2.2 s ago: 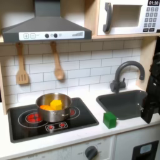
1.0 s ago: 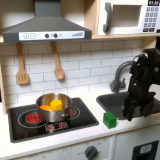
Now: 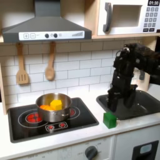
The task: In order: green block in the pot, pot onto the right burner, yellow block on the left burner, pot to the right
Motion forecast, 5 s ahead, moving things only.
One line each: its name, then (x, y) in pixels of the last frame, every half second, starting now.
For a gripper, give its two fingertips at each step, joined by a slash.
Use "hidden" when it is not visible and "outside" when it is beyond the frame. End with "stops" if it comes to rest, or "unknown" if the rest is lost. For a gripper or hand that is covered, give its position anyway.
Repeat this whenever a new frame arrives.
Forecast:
green block: (110, 120) (110, 120) (110, 120) (110, 120) (110, 120) (110, 120) (110, 120) (110, 121) (110, 121) (107, 115) (100, 105)
gripper: (113, 109)/(125, 105) (110, 105)/(122, 102) (105, 107)/(117, 104) (105, 110)/(116, 108) (107, 114)/(118, 111) (105, 117)/(117, 114) (105, 122)/(117, 119) (106, 124)/(116, 121) (107, 124)/(113, 123) (105, 119)/(111, 117) (98, 108)/(104, 106)

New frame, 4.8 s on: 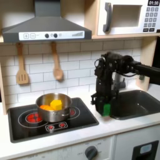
green block: (104, 108) (93, 101) (82, 93) (72, 93) (66, 94) (62, 98) (58, 107) (59, 108) (60, 109) (62, 109) (69, 110)
steel pot: (54, 108) (54, 108) (54, 108) (54, 108) (54, 108) (54, 108) (54, 108) (54, 108) (54, 108) (55, 108) (62, 109)
yellow hexagonal block: (56, 106) (56, 106) (56, 106) (56, 106) (56, 106) (56, 106) (55, 106) (55, 106) (55, 106) (56, 106) (63, 106)
orange toy food: (47, 108) (47, 108) (47, 108) (47, 108) (47, 108) (47, 108) (47, 108) (47, 108) (47, 108) (49, 108) (55, 109)
gripper: (101, 112)/(107, 110) (92, 101)/(98, 100) (79, 97)/(85, 95) (68, 96)/(74, 94) (62, 96)/(67, 94) (59, 97)/(64, 95) (55, 98)/(65, 95) (56, 100)/(65, 97) (60, 105)/(62, 104) (63, 107)/(63, 107) (71, 109)/(71, 109)

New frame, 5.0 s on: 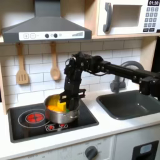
green block: (69, 110) (74, 111) (79, 111) (81, 111) stops
steel pot: (62, 109) (67, 110) (72, 111) (74, 111) stops
yellow hexagonal block: (63, 106) (68, 107) (73, 108) (75, 108) stops
orange toy food: (55, 109) (60, 110) (65, 111) (67, 112) stops
gripper: (71, 109)/(71, 109) (78, 109)/(78, 109) (84, 109)/(84, 109) (80, 102)/(86, 100) (75, 102)/(86, 99) (73, 103)/(84, 100) (71, 104)/(81, 100) (69, 105)/(79, 101) (68, 106)/(79, 102) (68, 106)/(78, 102) (69, 108)/(79, 103)

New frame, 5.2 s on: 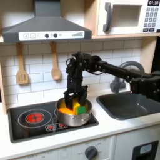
yellow hexagonal block: (75, 108) (75, 108) (73, 108) (73, 108) (73, 108) (74, 99) (74, 92) (66, 94) (57, 95) (48, 97) (39, 99)
gripper: (69, 108)/(79, 104) (69, 108)/(79, 104) (67, 107)/(75, 103) (67, 107)/(74, 103) (67, 106)/(74, 103) (68, 97)/(75, 94) (70, 88)/(77, 86) (66, 84)/(73, 82) (56, 84)/(63, 82) (45, 91)/(52, 88) (33, 96)/(40, 93)

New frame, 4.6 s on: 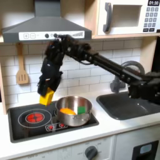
yellow hexagonal block: (47, 97) (37, 100) (34, 102) (38, 108) (40, 111) stops
gripper: (43, 92)/(50, 90) (32, 96)/(39, 93) (30, 99)/(37, 96) (30, 101)/(40, 96) (36, 99)/(46, 94) (44, 93)/(55, 88) (57, 94)/(68, 89) (62, 97)/(73, 92) (67, 101)/(78, 96) (68, 105)/(78, 100) (68, 107)/(78, 102)

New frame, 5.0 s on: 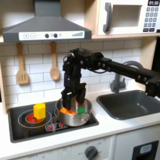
green block: (81, 111) (81, 111) (81, 111) (81, 111) (82, 112) (83, 113) (83, 114) stops
steel pot: (74, 111) (74, 111) (74, 111) (74, 111) (75, 112) (76, 113) stops
orange toy food: (68, 112) (68, 112) (68, 112) (68, 112) (69, 112) (70, 113) stops
gripper: (68, 107)/(78, 102) (68, 109)/(78, 104) (69, 110)/(79, 104) (69, 111)/(78, 105) (68, 112)/(77, 106) (67, 113)/(75, 106) (67, 113)/(75, 106) (68, 115)/(75, 108) (68, 116)/(76, 110) (70, 118)/(76, 112) (72, 112)/(74, 110)

